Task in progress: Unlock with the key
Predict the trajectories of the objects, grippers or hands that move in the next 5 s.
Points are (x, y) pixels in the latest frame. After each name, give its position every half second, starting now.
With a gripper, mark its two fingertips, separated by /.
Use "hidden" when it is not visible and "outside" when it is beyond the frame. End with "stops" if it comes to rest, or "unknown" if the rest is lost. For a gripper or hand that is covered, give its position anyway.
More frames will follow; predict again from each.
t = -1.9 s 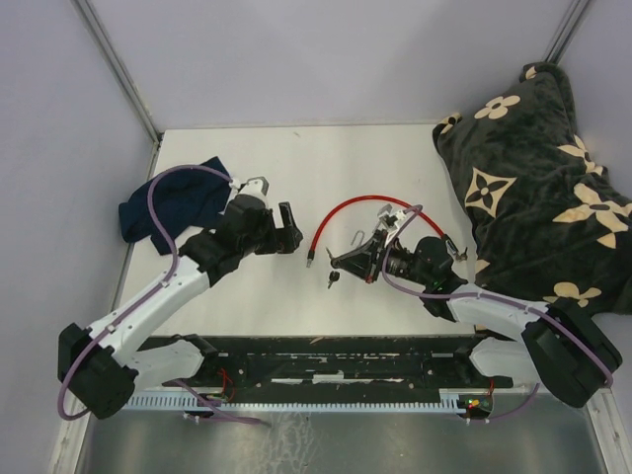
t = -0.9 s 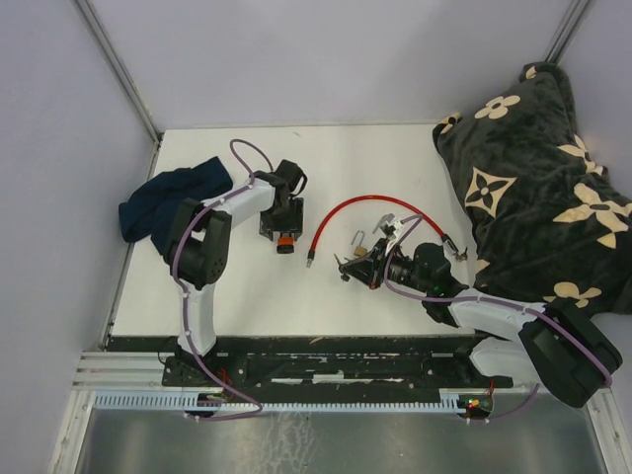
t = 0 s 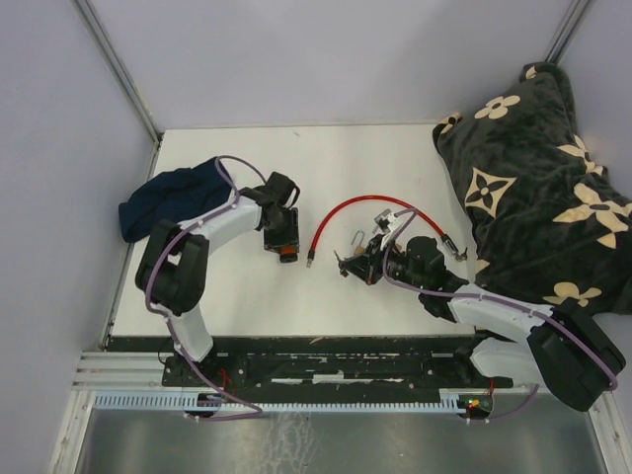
orange and black padlock: (287, 250) (299, 251) (306, 251) (306, 252) (307, 252) (308, 253) (310, 253) stops
black-headed keys on a ring: (342, 265) (332, 274) (324, 278) (320, 277) (319, 277) (317, 276) (320, 272) (322, 269) (319, 272) (317, 277) (315, 284)
robot's left gripper: (283, 252)/(298, 250) (302, 251)/(313, 244) (305, 252)/(316, 245) (307, 254)/(318, 247) (306, 254)/(317, 247) (304, 253)/(315, 245) (307, 255)/(319, 248) (310, 255)/(321, 248) (310, 244)/(319, 238) (311, 238)/(319, 236) (311, 254)/(320, 257)
robot's right gripper: (342, 263)/(342, 263) (326, 270)/(326, 270) (324, 275)/(324, 275) (319, 272)/(319, 272) (321, 270)/(321, 270) (318, 268)/(318, 268) (321, 266)/(321, 266) (322, 262)/(322, 262) (319, 254)/(319, 254) (321, 251)/(323, 249) (339, 242)/(348, 235)

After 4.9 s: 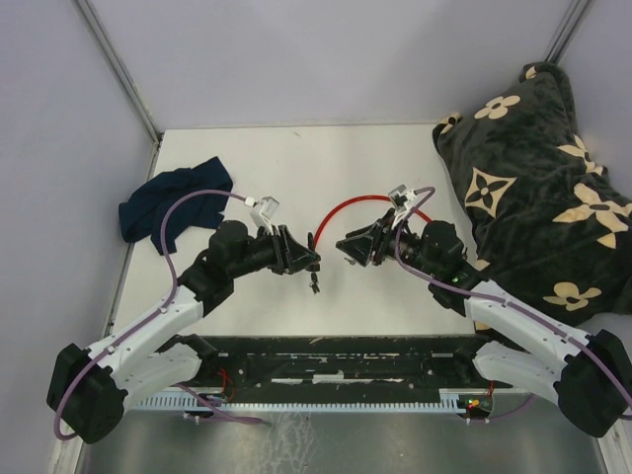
orange and black padlock: (312, 253) (323, 265) (325, 266) (320, 267) (321, 275) (321, 280) (319, 277) (318, 276) (321, 276) (328, 269) (329, 262)
black-headed keys on a ring: (314, 282) (320, 298) (320, 295) (314, 291) (312, 303) (310, 312) (309, 304) (312, 298) (317, 292) (321, 281) (320, 275)
robot's left gripper: (310, 254)/(319, 256) (322, 265)/(328, 270) (327, 262)/(331, 269) (320, 264)/(327, 270) (320, 274)/(325, 281) (321, 274)/(327, 282) (317, 272)/(324, 279) (307, 272)/(319, 275) (314, 278)/(327, 280) (318, 265)/(333, 266) (312, 256)/(330, 257)
robot's right gripper: (338, 242)/(347, 235) (329, 247)/(337, 239) (319, 246)/(324, 239) (330, 254)/(337, 245) (329, 261)/(334, 244) (324, 270)/(325, 256) (327, 266)/(328, 262) (325, 262)/(325, 262) (334, 267)/(334, 267) (344, 261)/(358, 257) (374, 246)/(397, 240)

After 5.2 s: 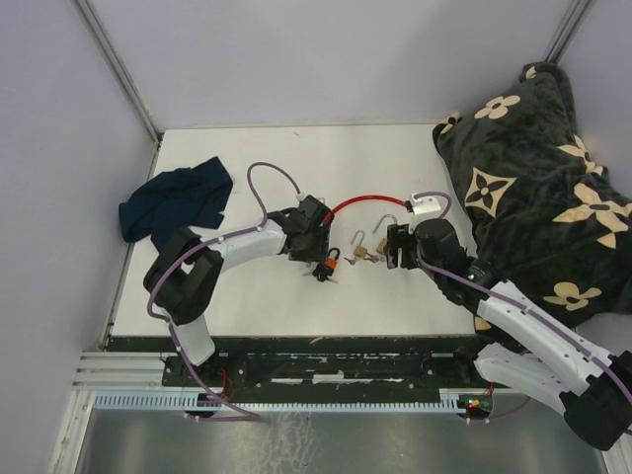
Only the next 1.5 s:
robot's left gripper: (306, 258)/(323, 259) (243, 225)/(271, 216) (170, 226)/(202, 211) (176, 234)/(209, 220)
robot's right gripper: (386, 247)/(411, 242) (429, 241)/(468, 241) (475, 245)/(517, 250) (481, 249)/(523, 255)

